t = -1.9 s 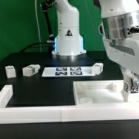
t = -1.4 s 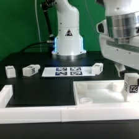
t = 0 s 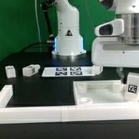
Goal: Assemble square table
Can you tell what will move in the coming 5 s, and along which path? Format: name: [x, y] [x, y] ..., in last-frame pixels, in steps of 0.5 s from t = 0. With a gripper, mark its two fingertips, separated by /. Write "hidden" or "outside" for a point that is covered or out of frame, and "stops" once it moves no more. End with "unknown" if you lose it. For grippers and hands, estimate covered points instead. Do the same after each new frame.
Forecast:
white tagged table leg: [133, 88] [132, 88] [132, 88] [131, 88] [130, 88] stops
gripper: [128, 83]/outside [127, 83]/[138, 85] [132, 83]/[137, 87] [133, 83]/[135, 87] [134, 81]/[135, 89] [133, 62]/[136, 68] [133, 63]/[136, 70] [124, 55]/[132, 59] [118, 58]/[135, 60] [103, 60]/[122, 60] [101, 61]/[120, 62]

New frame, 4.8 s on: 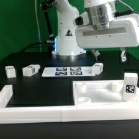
white tagged table leg: [98, 69] [98, 69] [98, 69] [98, 69] [98, 69] [98, 69] [95, 63] [92, 57] [88, 52] [84, 48] [81, 45]
gripper: [102, 60]/[121, 61] [91, 60]/[109, 60] [90, 61]/[107, 60] [87, 64]/[104, 64] [89, 67]/[105, 67] [88, 68]/[104, 69] [92, 68]/[99, 69] [92, 68]/[98, 68] [86, 49]/[94, 49] [81, 48]/[89, 47] [75, 39]/[84, 38]

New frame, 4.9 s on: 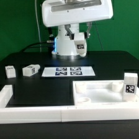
white tagged table leg: [80, 45] [82, 47] [84, 49] [77, 61] [79, 72] [83, 79] [85, 83] [87, 85] [89, 86] stops
gripper: [75, 39]/[85, 38] [70, 39]/[80, 38] [78, 39]/[89, 38] [72, 50]/[84, 50] [73, 61]/[85, 61] [77, 68]/[89, 69] [81, 74]/[93, 74] [79, 75]/[94, 76] [73, 75]/[100, 76] [73, 76]/[100, 76] [80, 71]/[107, 69]

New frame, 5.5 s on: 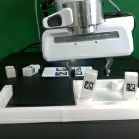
white tagged table leg: [89, 86] [88, 85] [86, 85] [86, 85] [86, 85] [88, 85] [88, 86] [87, 85] [85, 84] [84, 85] [86, 87]
gripper: [75, 77]/[102, 75] [78, 82]/[101, 81] [80, 82]/[92, 82] [82, 81]/[89, 83] [82, 81]/[84, 84] [75, 81]/[91, 84] [74, 80]/[100, 80] [69, 85]/[95, 83] [76, 84]/[88, 84] [77, 85]/[87, 86] [78, 86]/[80, 89]

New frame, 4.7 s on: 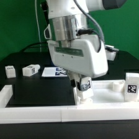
white tagged table leg: [84, 86] [87, 88] [87, 88] [87, 88] [86, 87] [84, 87] [85, 87] [88, 87] [88, 87] [88, 87] [85, 87]
gripper: [76, 87]/[82, 89] [79, 85]/[81, 90] [78, 74]/[97, 79] [72, 81]/[99, 81] [79, 81]/[91, 81] [79, 80]/[89, 82] [86, 80]/[87, 83] [85, 78]/[92, 83] [79, 79]/[98, 83] [72, 82]/[97, 82] [80, 82]/[90, 83]

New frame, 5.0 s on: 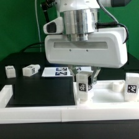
gripper: [80, 82]/[90, 83] [86, 82]/[88, 85] [87, 82]/[87, 86] [80, 82]/[96, 86] [74, 83]/[99, 83] [81, 83]/[90, 84] [84, 83]/[85, 86] [83, 82]/[90, 86] [74, 84]/[96, 85] [72, 85]/[94, 84] [78, 84]/[88, 85]

